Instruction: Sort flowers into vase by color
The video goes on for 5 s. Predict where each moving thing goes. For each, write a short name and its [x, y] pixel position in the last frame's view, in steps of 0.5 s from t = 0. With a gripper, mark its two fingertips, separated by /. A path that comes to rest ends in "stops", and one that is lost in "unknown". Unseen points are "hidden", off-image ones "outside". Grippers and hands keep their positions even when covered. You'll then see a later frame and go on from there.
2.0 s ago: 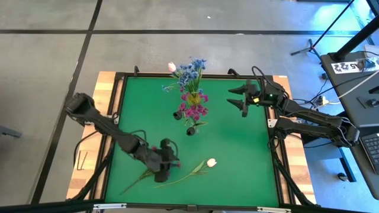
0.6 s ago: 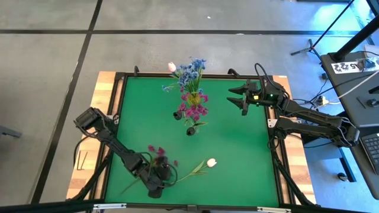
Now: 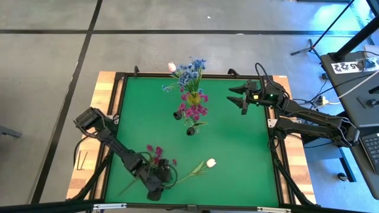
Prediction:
pale pink tulip: [191, 173] [191, 173] [191, 171] [191, 169] [195, 171] [195, 166] [194, 161] stops
robot's left gripper: [172, 180]/[170, 189] [171, 177]/[169, 185] [171, 175]/[170, 180] [171, 174]/[171, 175] [176, 176]/[176, 176] [177, 165]/[177, 165] [179, 154]/[179, 154] [188, 169]/[188, 170] [191, 159]/[190, 164] [192, 158]/[191, 164] [192, 157]/[192, 160]
robot's right gripper: [227, 97]/[229, 89] [227, 97]/[229, 89] [227, 97]/[229, 89] [227, 97]/[229, 90] [227, 97]/[229, 90] [227, 97]/[229, 90] [227, 101]/[228, 93] [227, 110]/[227, 102] stops

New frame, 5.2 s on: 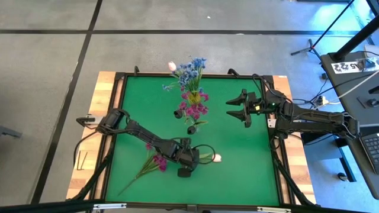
pale pink tulip: [193, 158] [198, 156] [196, 132] [193, 108] [194, 97] [195, 96] [194, 96] [194, 95] [206, 91] [224, 74] [223, 61]
robot's left gripper: [192, 157]/[192, 157] [195, 155]/[195, 155] [190, 146]/[190, 146] [187, 113]/[187, 113] [191, 104]/[191, 104] [191, 103]/[191, 103] [190, 102]/[190, 102] [190, 102]/[190, 102] [176, 96]/[177, 101] [163, 94]/[165, 99] [154, 85]/[157, 89]
robot's right gripper: [227, 112]/[226, 103] [227, 111]/[226, 102] [235, 111]/[231, 101] [231, 110]/[228, 99] [212, 107]/[208, 96] [191, 110]/[187, 98] [188, 114]/[184, 102] [185, 107]/[185, 106] [189, 103]/[189, 103] [216, 81]/[216, 81] [217, 67]/[217, 67]

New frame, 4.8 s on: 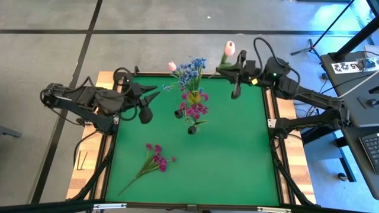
pale pink tulip: [223, 61] [224, 61] [229, 69] [222, 72] [213, 74] [209, 77] [203, 82] [206, 86] [211, 90] stops
robot's left gripper: [157, 88]/[160, 92] [152, 86]/[155, 89] [156, 93]/[159, 96] [159, 95]/[161, 98] [159, 95]/[161, 98] [159, 95]/[161, 98] [159, 95]/[161, 98] [158, 95]/[161, 98] [156, 93]/[158, 96] [154, 93]/[156, 96] [156, 100]/[158, 103]
robot's right gripper: [216, 70]/[216, 70] [218, 68]/[218, 68] [219, 76]/[219, 76] [214, 79]/[214, 79] [206, 82]/[206, 82] [204, 85]/[204, 85] [202, 91]/[202, 91] [202, 91]/[202, 91] [203, 94]/[203, 89] [209, 97]/[211, 88] [220, 94]/[223, 85]

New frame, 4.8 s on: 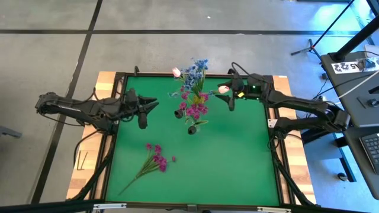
purple flower bunch: [149, 166] [149, 166] [149, 166] [149, 166] [149, 166] [150, 164] [153, 159] [156, 155] [166, 160] [183, 145] [190, 120]
robot's left gripper: [157, 99]/[159, 103] [158, 110]/[160, 113] [155, 136]/[157, 142] [142, 160]/[145, 166] [137, 170]/[140, 176] [136, 173]/[140, 179] [134, 170]/[139, 174] [146, 166]/[147, 166] [151, 172]/[151, 172] [174, 158]/[174, 159] [192, 126]/[192, 126]
robot's right gripper: [215, 95]/[217, 86] [228, 92]/[232, 83] [234, 91]/[238, 82] [235, 91]/[239, 82] [235, 91]/[239, 82] [235, 91]/[239, 82] [235, 91]/[239, 82] [234, 92]/[239, 82] [235, 91]/[240, 82] [237, 98]/[237, 87] [247, 99]/[243, 87]

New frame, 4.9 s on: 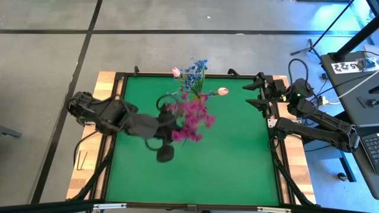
purple flower bunch: [189, 123] [193, 109] [197, 95] [198, 90] [198, 88] [232, 85] [254, 84] [246, 90] [237, 96] [219, 100] [204, 102]
robot's left gripper: [188, 134]/[188, 134] [201, 106]/[201, 106] [202, 103]/[202, 104] [202, 102]/[202, 103] [201, 99]/[201, 101] [186, 93]/[188, 100] [171, 94]/[174, 101] [163, 100]/[165, 106] [160, 105]/[162, 111] [162, 107]/[164, 113] [163, 109]/[165, 114]
robot's right gripper: [246, 100]/[243, 88] [234, 103]/[230, 90] [212, 110]/[208, 97] [200, 111]/[197, 100] [199, 105]/[199, 104] [215, 99]/[215, 99] [235, 100]/[234, 100] [227, 105]/[227, 104] [221, 108]/[220, 108] [208, 112]/[208, 111] [200, 114]/[200, 113]

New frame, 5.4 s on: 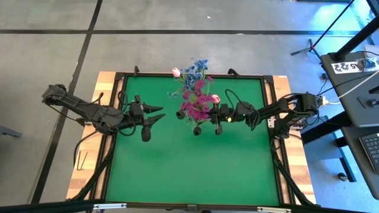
purple flower bunch: [198, 102] [201, 109] [201, 111] stops
robot's left gripper: [163, 109]/[165, 114] [163, 109]/[165, 114] [163, 110]/[165, 115] [158, 105]/[159, 111] [151, 99]/[152, 101] [146, 96]/[146, 96] [149, 106]/[149, 106] [152, 113]/[152, 113] stops
robot's right gripper: [199, 115]/[199, 115] [200, 120]/[199, 116] [204, 124]/[203, 115] [217, 119]/[217, 108] [233, 106]/[234, 101] [246, 106]/[246, 106] [240, 114]/[240, 114] [239, 113]/[239, 113] [238, 117]/[238, 117] stops

